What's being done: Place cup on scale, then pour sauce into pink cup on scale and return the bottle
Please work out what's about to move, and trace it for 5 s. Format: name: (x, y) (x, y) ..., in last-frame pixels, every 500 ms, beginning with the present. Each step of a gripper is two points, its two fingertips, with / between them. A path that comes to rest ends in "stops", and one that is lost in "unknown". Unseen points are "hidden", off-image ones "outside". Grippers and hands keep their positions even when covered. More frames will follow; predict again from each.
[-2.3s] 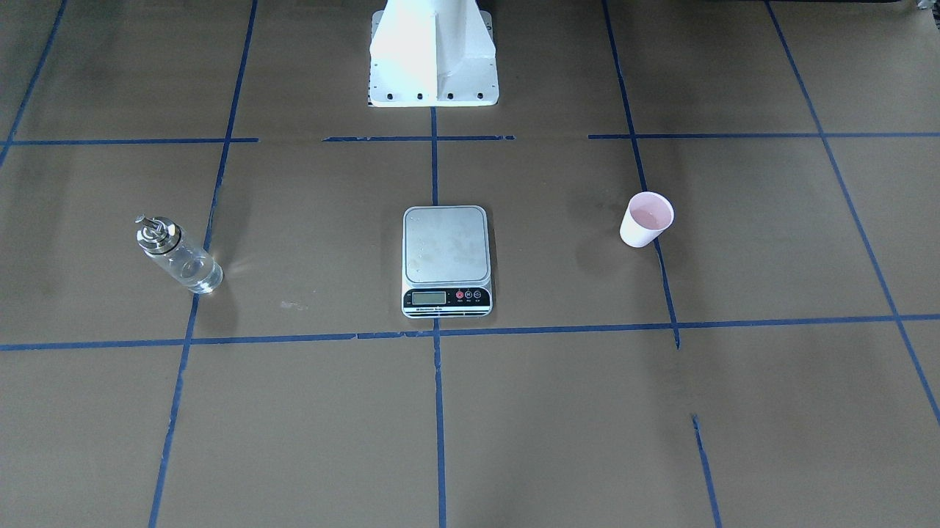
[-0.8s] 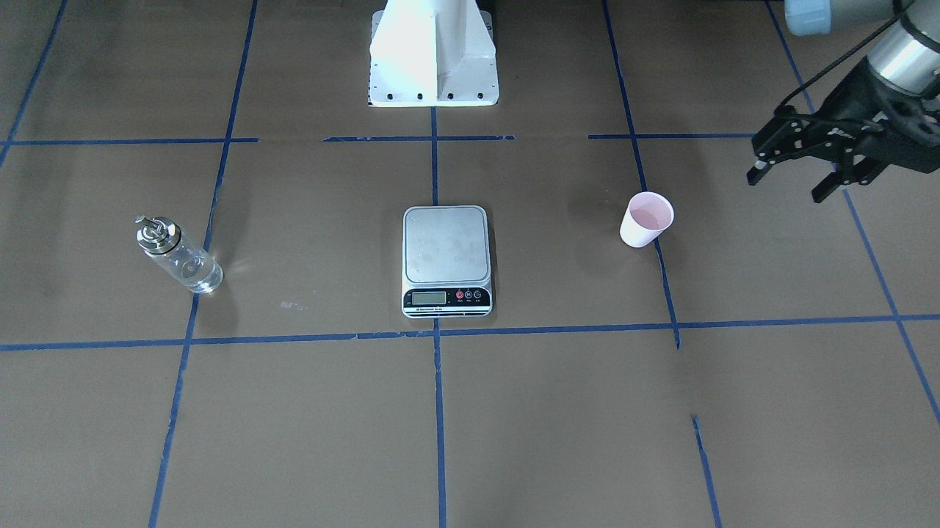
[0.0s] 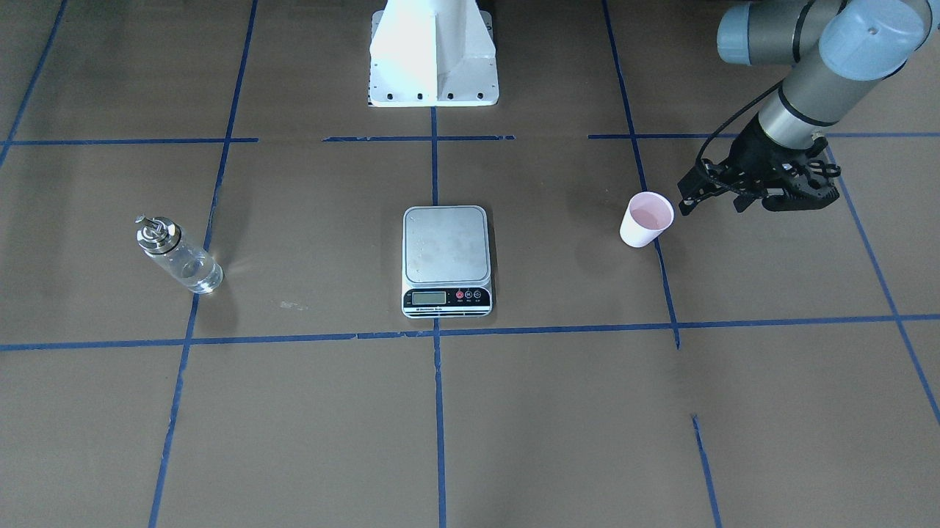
pink cup: (646, 219) (646, 219) (646, 219) (646, 219) (646, 219) (646, 219) (644, 207) (600, 207) (542, 211) (489, 218) (460, 225)
robot's left gripper: (733, 211)/(683, 213) (691, 205)/(645, 214) (689, 207)/(644, 216) (694, 210)/(649, 221) (686, 210)/(644, 219) (673, 215)/(652, 220) (661, 211)/(660, 211) (638, 189)/(637, 190) (574, 190)/(572, 190) (505, 217)/(503, 218) (465, 220)/(463, 221)

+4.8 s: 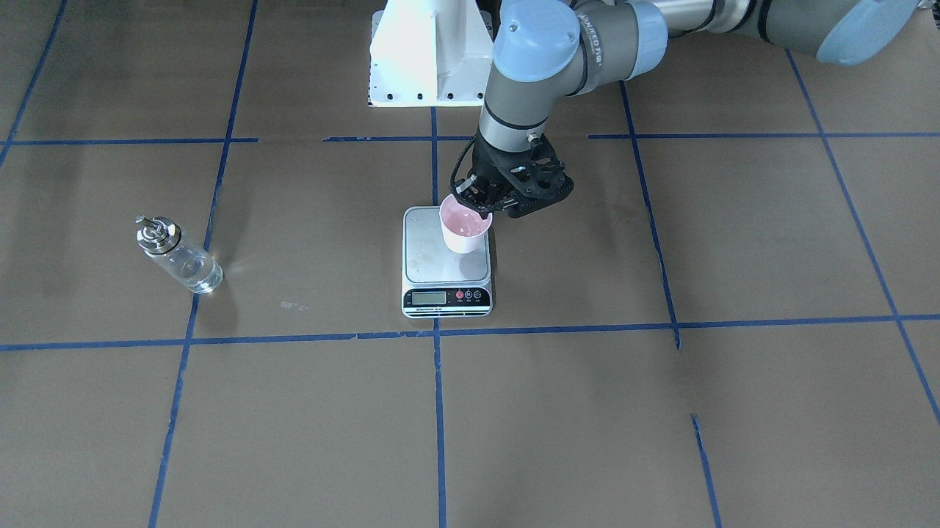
pink cup: (464, 223) (456, 227) (448, 230) stops
robot's left gripper: (481, 218)/(479, 219) (458, 224)/(457, 224) (463, 223)/(450, 228) (497, 198)/(445, 212) (533, 192)/(479, 203) (625, 195)/(566, 202) (763, 201)/(696, 204) (866, 208)/(791, 206) (885, 219)/(810, 215) outside/(879, 220) outside/(919, 227)
robot's right gripper: outside outside outside outside outside (101, 139)/(42, 137) (183, 136)/(126, 138) (211, 147)/(153, 151) (210, 186)/(155, 191) (198, 198)/(142, 202) (198, 210)/(141, 212)

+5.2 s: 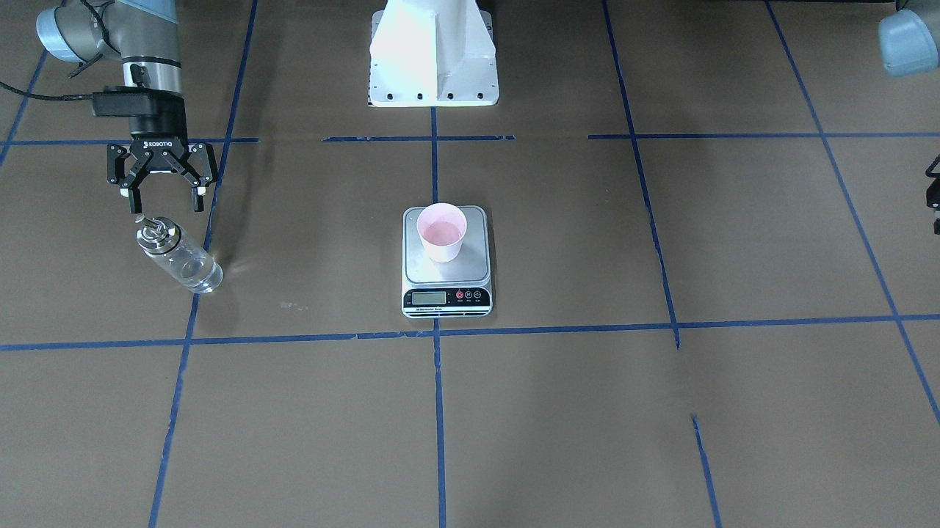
clear glass bottle with metal spout: (181, 255) (181, 255) (181, 255) (181, 255) (181, 255) (181, 254) (180, 243) (180, 232) (189, 227) (218, 227) (253, 223)
robot's right gripper: (198, 212)/(141, 214) (221, 223)/(164, 226) (214, 237)/(154, 238) (215, 255)/(154, 255) (216, 267)/(156, 266) (213, 271)/(159, 272) (203, 268)/(159, 272) (204, 251)/(154, 257) (214, 248)/(160, 251) (247, 251)/(195, 251) (270, 247)/(226, 242)

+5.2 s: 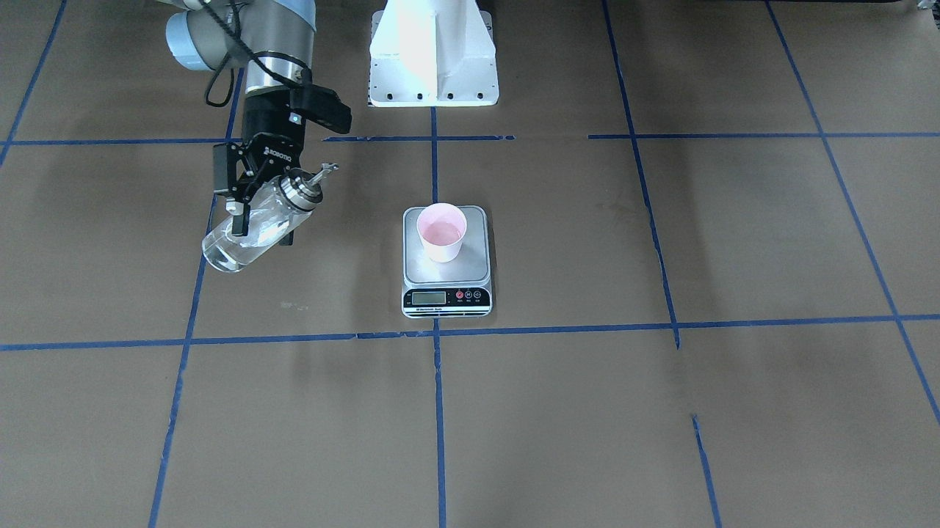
clear glass bottle with metal spout: (264, 221) (302, 224) (316, 229) (328, 235) (329, 232) (330, 229) (331, 227) stops
robot's right gripper: (284, 244)/(245, 236) (318, 245)/(287, 236) (325, 252)/(301, 241) (333, 256)/(318, 242) (330, 254)/(322, 238) (328, 252)/(324, 235) (330, 249)/(328, 231) (330, 248)/(328, 230) stops

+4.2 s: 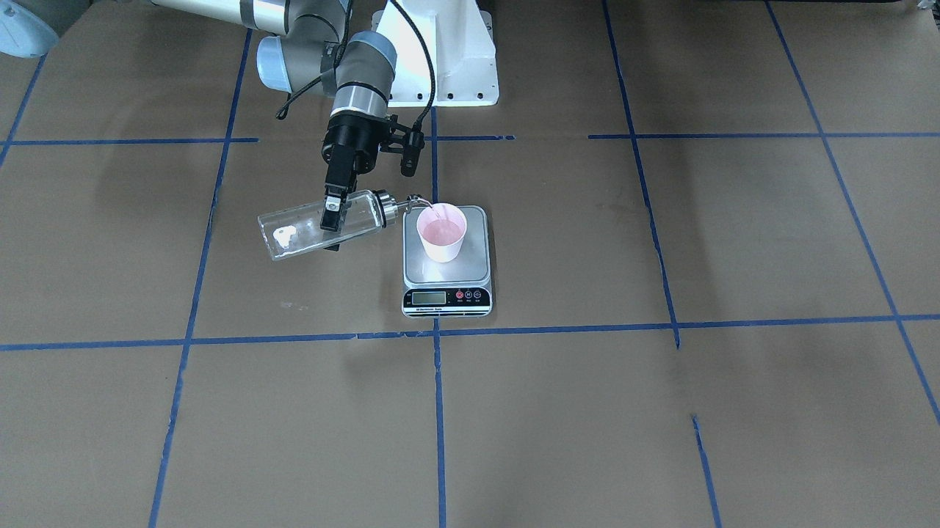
clear glass bottle with metal spout: (332, 224) (334, 223) (337, 220) (343, 218) (349, 215) (338, 209) (317, 200) (297, 191) (237, 212) (192, 230) (184, 236)
robot's right gripper: (331, 247)/(329, 229) (333, 245)/(331, 227) (337, 243)/(334, 225) (343, 241)/(336, 222) (352, 239)/(338, 221) (376, 228)/(344, 218) (370, 214)/(328, 211) (321, 213)/(275, 213) (254, 235)/(211, 231) (211, 257)/(171, 249) (210, 263)/(171, 254)

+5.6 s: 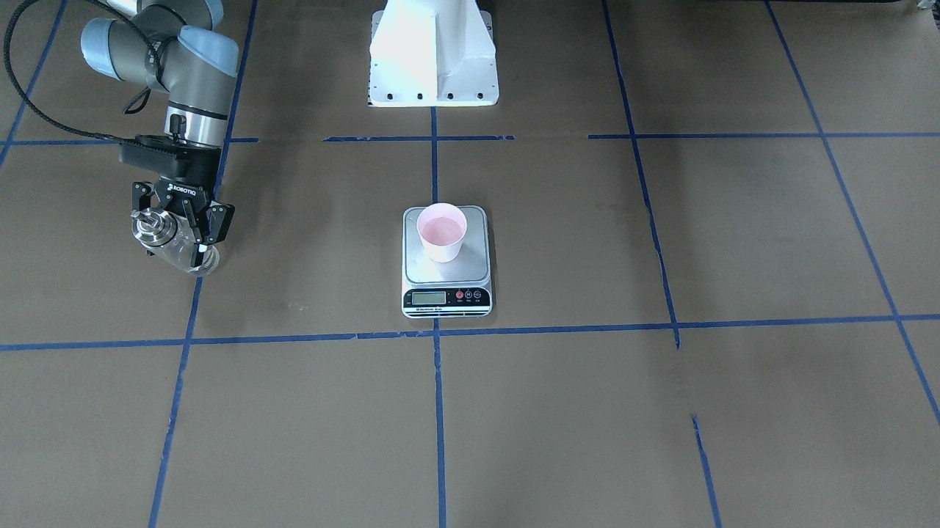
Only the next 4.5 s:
robot's right gripper: (195, 265)/(157, 255) (194, 265)/(156, 255) (194, 266)/(156, 255) (192, 267)/(155, 257) (196, 266)/(158, 255) (202, 263)/(152, 249) (204, 258)/(151, 243) (194, 237)/(140, 223) (216, 215)/(165, 203) (211, 151)/(152, 133)

